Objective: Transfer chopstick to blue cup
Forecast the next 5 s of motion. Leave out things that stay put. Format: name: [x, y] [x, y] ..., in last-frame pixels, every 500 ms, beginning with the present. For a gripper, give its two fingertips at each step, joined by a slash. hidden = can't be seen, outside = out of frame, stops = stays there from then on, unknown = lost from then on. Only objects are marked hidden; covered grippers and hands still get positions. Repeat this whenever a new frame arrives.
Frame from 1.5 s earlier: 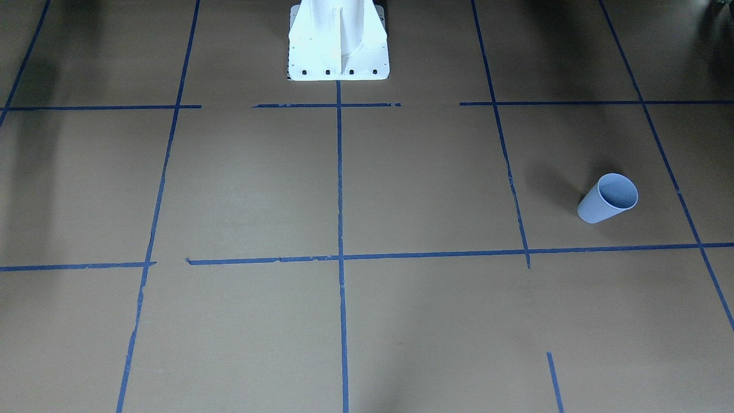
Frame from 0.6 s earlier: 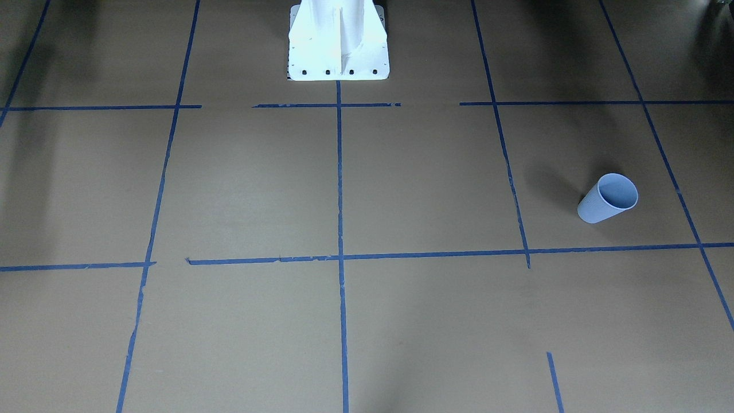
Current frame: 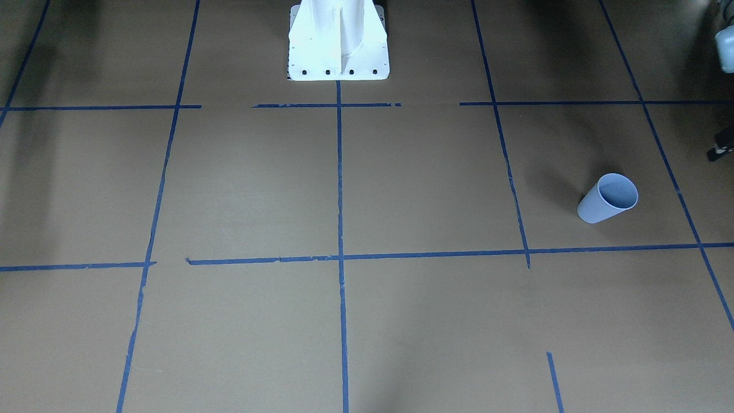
blue cup: [608, 197] [608, 197] [606, 198] [565, 204] [516, 209] [379, 195] [365, 197] [353, 199] [343, 201] stops
robot's left gripper: outside/[712, 158] [685, 178]/[646, 177] [653, 191]/[615, 189] [627, 202]/[610, 201] [534, 210]/[533, 210] [399, 196]/[397, 197] [351, 196]/[349, 196] [357, 197]/[355, 197] [368, 196]/[350, 198] [408, 184]/[365, 188] [418, 186]/[375, 190]

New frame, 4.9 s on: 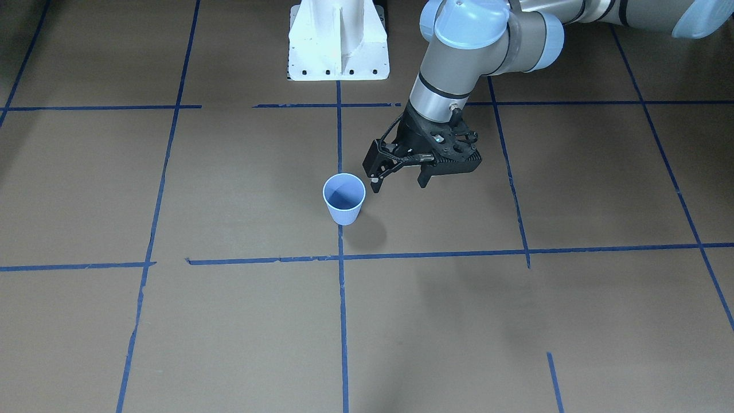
pink chopstick: hidden hidden hidden hidden hidden hidden hidden hidden hidden [166, 194] [202, 190]
robot's left gripper: [418, 185]/[375, 190] [418, 186]/[375, 190] [419, 186]/[376, 191] [418, 186]/[376, 191] [419, 187]/[376, 191] [418, 187]/[376, 191] [418, 187]/[375, 191] [418, 187]/[376, 192] [419, 187]/[377, 191] [441, 192]/[400, 197] [460, 197]/[419, 202]
robot's right gripper: outside outside outside outside outside outside outside outside outside [24, 216]/[20, 218] [242, 182]/[238, 183]

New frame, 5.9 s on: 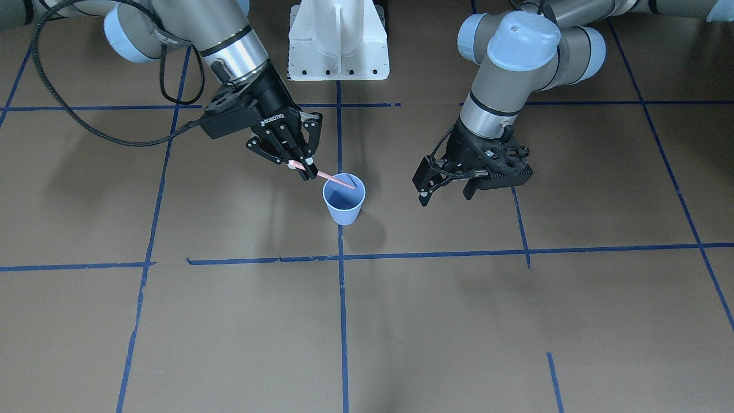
pink chopstick: [322, 176] [326, 191] [330, 206] stops
robot's left gripper: [463, 197]/[423, 203] [464, 198]/[423, 203] [488, 201]/[447, 206] [593, 200]/[554, 199] outside/[716, 185] outside outside outside outside outside outside
robot's right gripper: [313, 177]/[309, 178] [326, 182]/[315, 185] [303, 166]/[264, 177] [109, 182]/[59, 196] outside outside outside outside outside outside outside

